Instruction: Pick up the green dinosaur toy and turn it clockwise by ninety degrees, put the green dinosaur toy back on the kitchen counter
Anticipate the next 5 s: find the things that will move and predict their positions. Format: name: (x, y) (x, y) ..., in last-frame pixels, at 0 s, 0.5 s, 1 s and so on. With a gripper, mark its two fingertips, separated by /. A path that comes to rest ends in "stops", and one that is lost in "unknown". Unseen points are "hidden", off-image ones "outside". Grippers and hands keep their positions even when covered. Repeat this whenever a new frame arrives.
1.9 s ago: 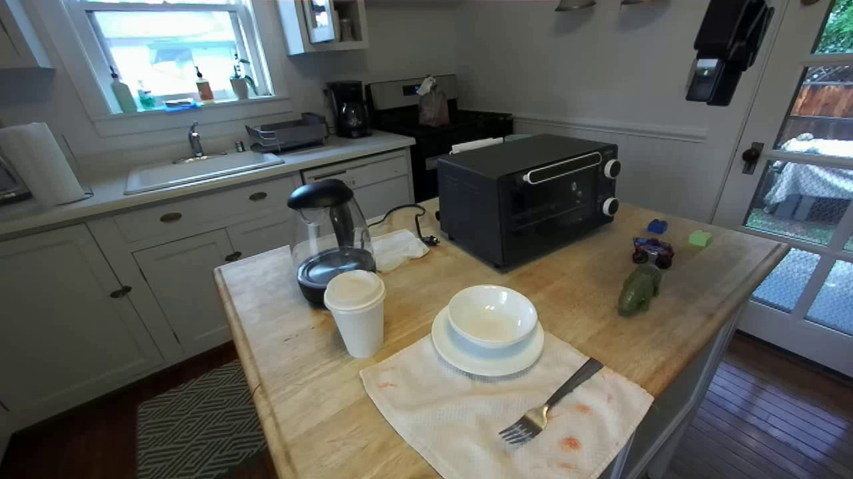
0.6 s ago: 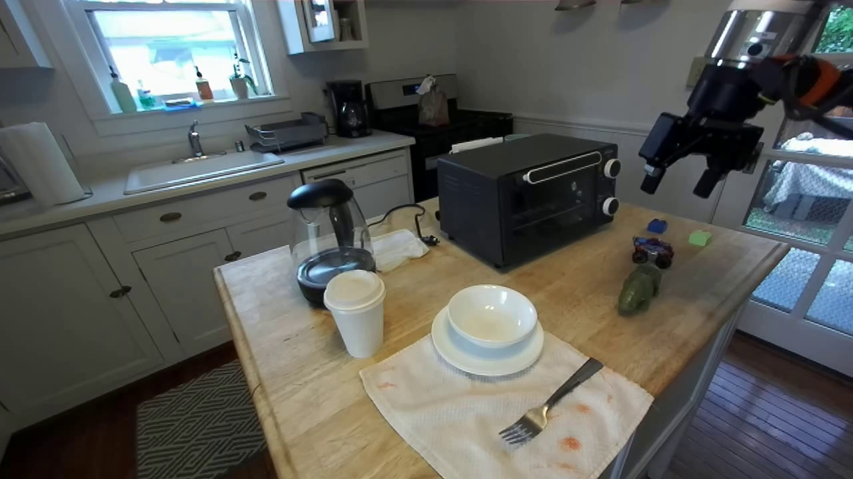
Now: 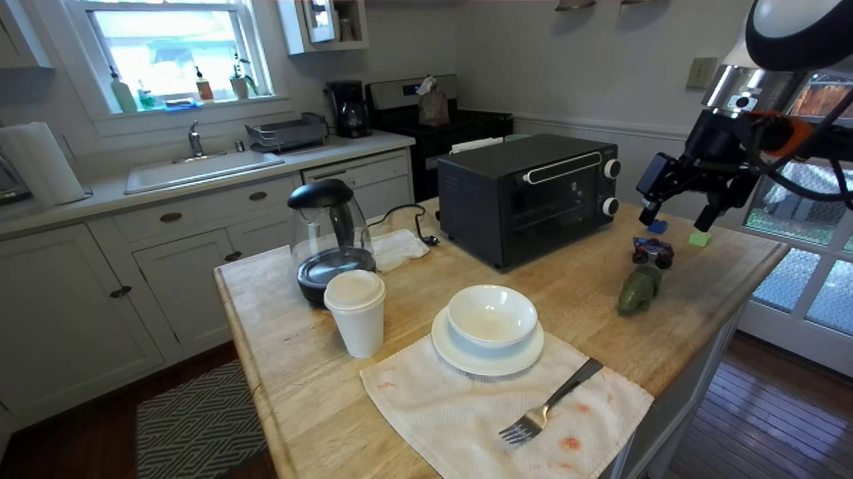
green dinosaur toy: (640, 287) (640, 287) (640, 287) (640, 287) (640, 287) (640, 287) (640, 287) (631, 289) (620, 284) (610, 280) (603, 279)
gripper: (698, 229)/(647, 224) (698, 230)/(647, 225) (697, 246)/(645, 241) (688, 260)/(635, 255) (679, 271)/(625, 265) (673, 279)/(620, 271) (666, 282)/(612, 272) (646, 288)/(613, 279) (632, 285)/(607, 275) (624, 282)/(601, 270) (622, 283)/(600, 270)

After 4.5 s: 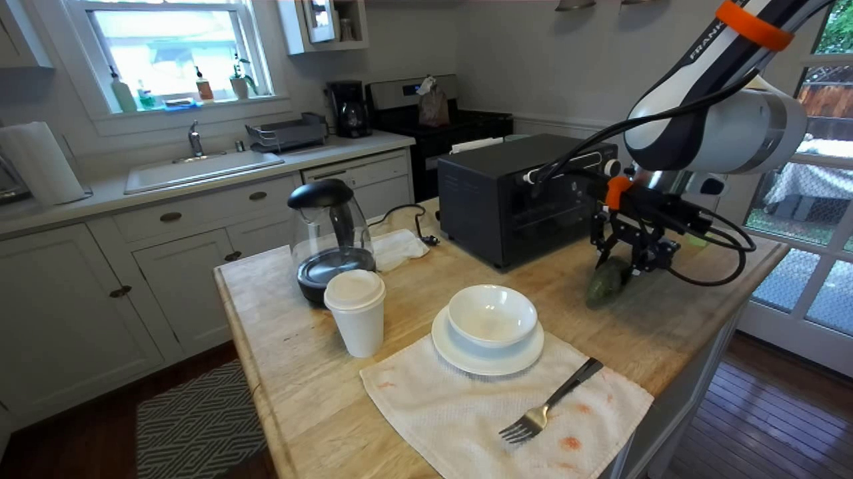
green dinosaur toy: (609, 279) (603, 279) (599, 281) (602, 285) (610, 290) (616, 294) stops
gripper: (624, 282)/(601, 270) (622, 283)/(600, 270) (611, 290)/(593, 275) (613, 293)/(601, 278) (627, 299)/(616, 285) (632, 302)/(618, 283) (631, 287)/(606, 257) (655, 278)/(606, 251) (687, 284)/(622, 267) (687, 276)/(622, 269) (686, 275)/(624, 269)

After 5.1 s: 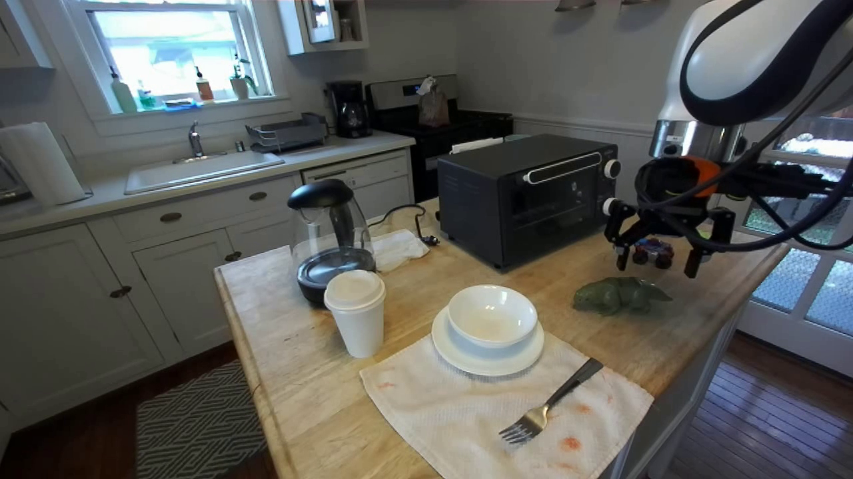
gripper: (686, 275)/(624, 269) (692, 270)/(635, 276) (682, 261)/(639, 278) (681, 261)/(644, 280) (677, 254)/(666, 280) (652, 251)/(655, 280) (626, 264)/(633, 293) (618, 272)/(626, 301) (615, 280)/(621, 302) (618, 284)/(621, 299) (622, 281)/(616, 294)

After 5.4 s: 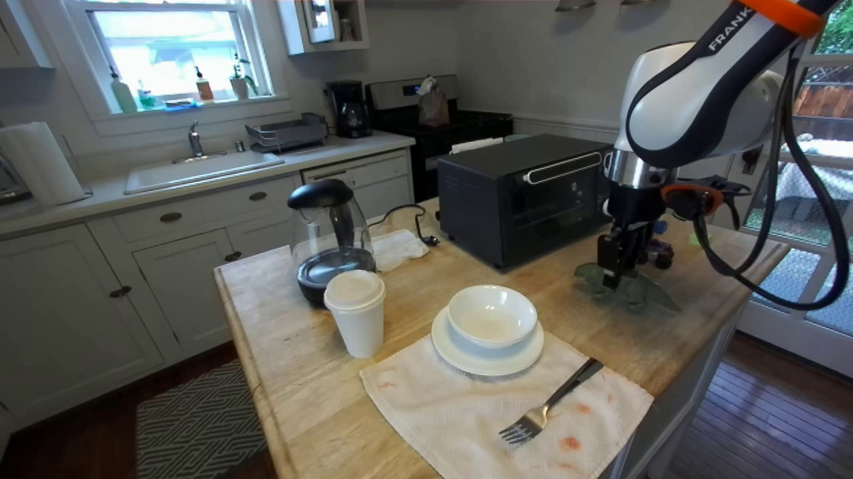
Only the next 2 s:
gripper: (625, 277)/(611, 286) (632, 280)/(613, 286) (636, 285)/(614, 290) (642, 271)/(601, 279) (649, 236)/(608, 247)

